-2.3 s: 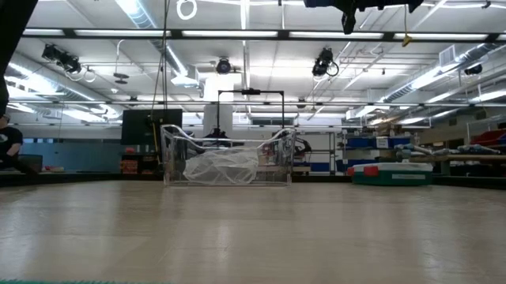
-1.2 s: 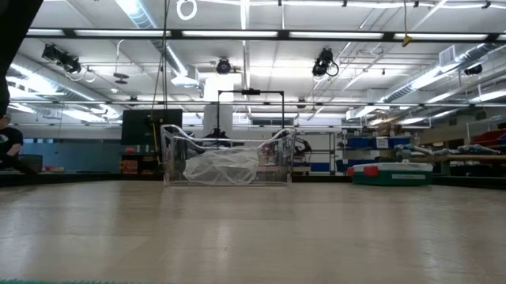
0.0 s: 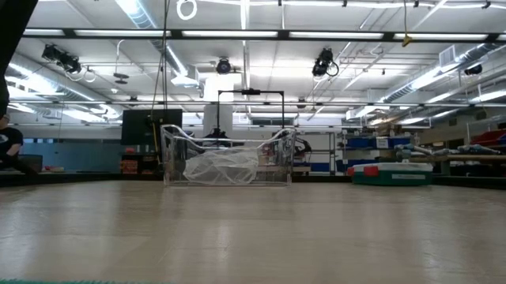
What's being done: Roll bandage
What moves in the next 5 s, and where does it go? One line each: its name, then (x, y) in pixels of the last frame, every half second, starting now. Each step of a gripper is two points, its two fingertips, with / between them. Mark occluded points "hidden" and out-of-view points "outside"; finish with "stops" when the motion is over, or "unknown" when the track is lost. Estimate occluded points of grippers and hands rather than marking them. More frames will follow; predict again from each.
blue bandage roll: hidden hidden hidden hidden (334, 5) (345, 52) (361, 84) (372, 110) (353, 77) (342, 41) (330, 5)
robot's right gripper: outside outside outside outside outside (344, 70)/(344, 70) (354, 98)/(358, 109) (376, 123)/(386, 142) (346, 64)/(353, 88) (330, 4)/(334, 30) outside/(326, 9)

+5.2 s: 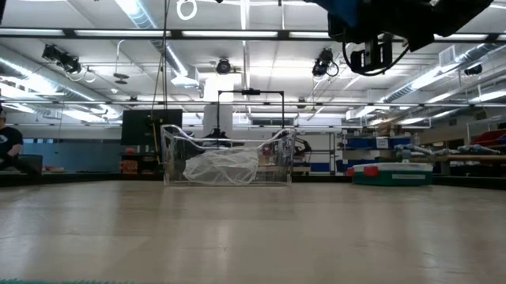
blue bandage roll: (334, 3) (339, 3) (340, 2) (335, 2) (332, 4) (331, 9) (330, 13) hidden hidden hidden hidden
robot's left gripper: outside outside outside outside outside (307, 23)/(308, 20) (315, 15)/(316, 13) outside outside outside outside
robot's right gripper: outside/(324, 1) outside outside outside outside outside outside outside outside outside outside

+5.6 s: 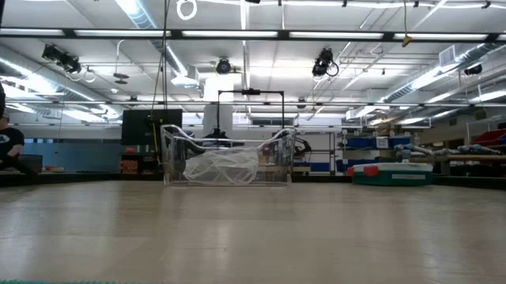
blue bandage roll: hidden hidden hidden hidden hidden (219, 8) (200, 27) (191, 57) (187, 105) (163, 151) (150, 174)
robot's left gripper: outside outside outside outside outside (165, 4)/(165, 3) outside (180, 60)/(179, 59) (176, 101)/(176, 101) (160, 142)/(157, 141) (153, 131)/(144, 129)

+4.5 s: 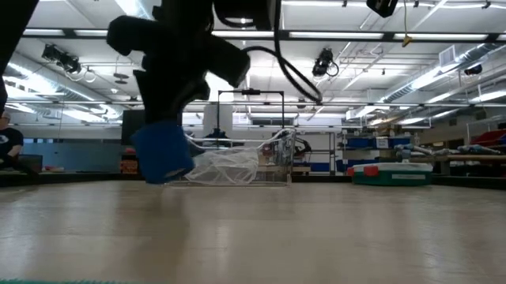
blue bandage roll: (163, 151) (150, 174) stops
robot's left gripper: (160, 142)/(157, 141) (153, 131)/(144, 129) (220, 52)/(223, 46) (263, 17)/(270, 9) outside outside outside (225, 51)/(230, 43) (190, 57)/(195, 49) (192, 46)/(197, 37) (197, 40)/(201, 31)
robot's right gripper: outside outside outside outside outside outside outside (247, 18)/(251, 32) (228, 77)/(234, 88) (232, 100)/(238, 110) (237, 133)/(244, 141)

